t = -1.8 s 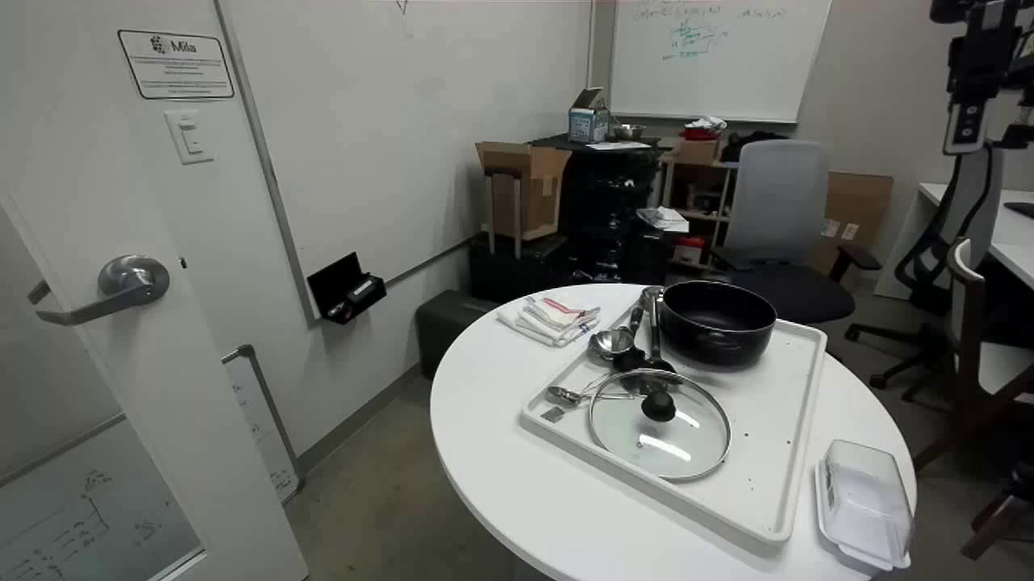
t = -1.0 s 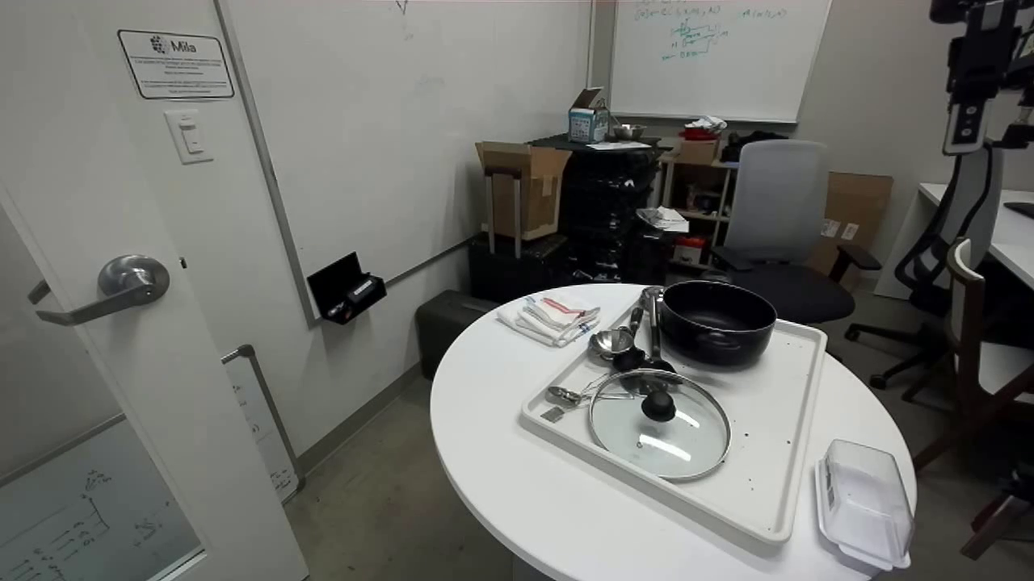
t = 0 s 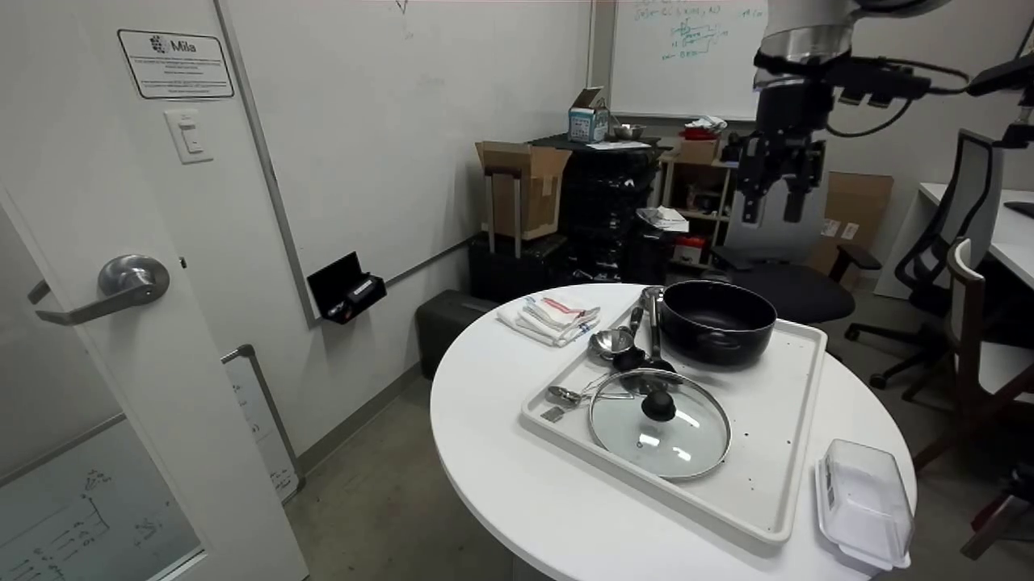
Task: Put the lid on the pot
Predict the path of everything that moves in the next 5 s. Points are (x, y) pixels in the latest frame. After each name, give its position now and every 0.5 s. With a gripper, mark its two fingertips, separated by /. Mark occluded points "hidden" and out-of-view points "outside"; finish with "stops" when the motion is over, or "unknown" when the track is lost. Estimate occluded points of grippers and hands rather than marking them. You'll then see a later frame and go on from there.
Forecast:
glass lid with black knob: (659, 423) (659, 423) (659, 423) (659, 423) (659, 423) (659, 423) (659, 423) (658, 421) (656, 416) (642, 390) (633, 364)
gripper: (792, 220)/(755, 226) (727, 267)/(687, 279) (690, 306)/(654, 323) (669, 342)/(636, 365) (673, 368)/(643, 396) (683, 379)/(657, 410) (678, 388)/(658, 414) (674, 393)/(661, 410) (671, 391)/(658, 408) (650, 364)/(636, 380) (647, 337)/(633, 353)

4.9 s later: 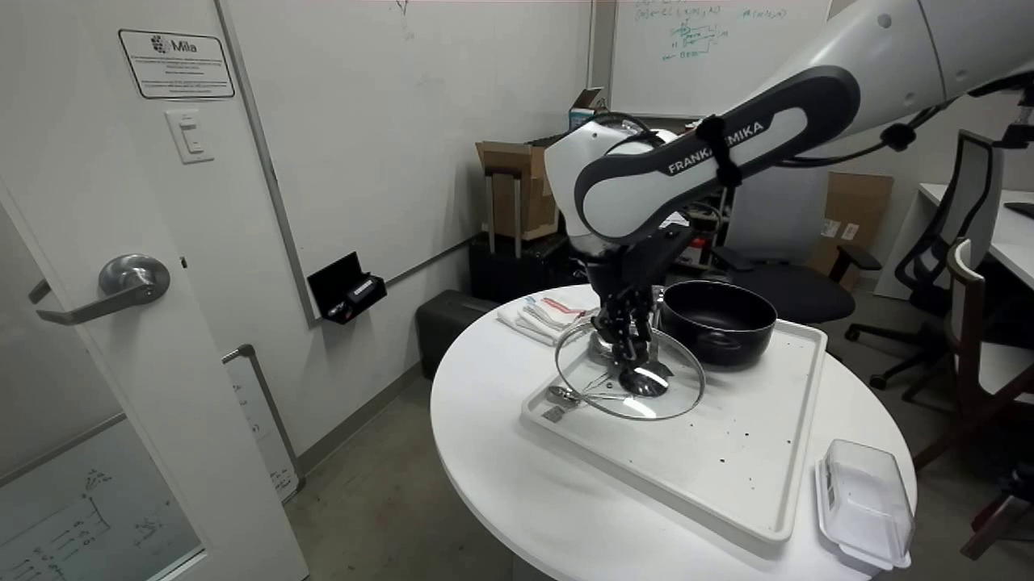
glass lid with black knob: (630, 368) (648, 340) (676, 311) (702, 294) (725, 283) (739, 278) (744, 276) (740, 282) stops
gripper: (646, 340)/(632, 356) (662, 315)/(647, 330) (694, 285)/(677, 296) (723, 270)/(703, 278) (745, 262)/(724, 269) (761, 258)/(740, 262) (766, 258)/(743, 261) (760, 266)/(737, 268) (759, 269)/(736, 269) (755, 272)/(732, 272) (750, 279)/(727, 278)

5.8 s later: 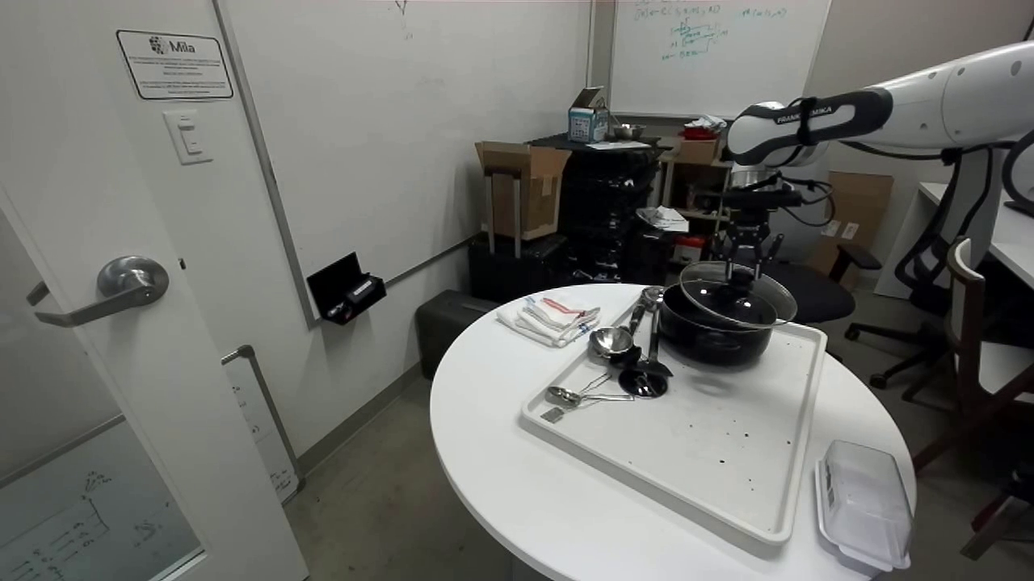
glass lid with black knob: (737, 294) (730, 289) (724, 292) (723, 293) (723, 295) (723, 297) (727, 304) (731, 311) stops
black pot: (716, 323) (716, 323) (716, 323) (716, 323) (716, 324) (717, 325) (722, 330) (726, 335) stops
gripper: (756, 282)/(733, 280) (748, 278)/(725, 276) (743, 280)/(720, 278) (742, 285)/(720, 283) (741, 285)/(719, 283) (741, 286)/(719, 283) (745, 292)/(722, 290) (750, 298)/(726, 296) (754, 303)/(730, 301) (755, 302)/(730, 301) (765, 296)/(720, 293)

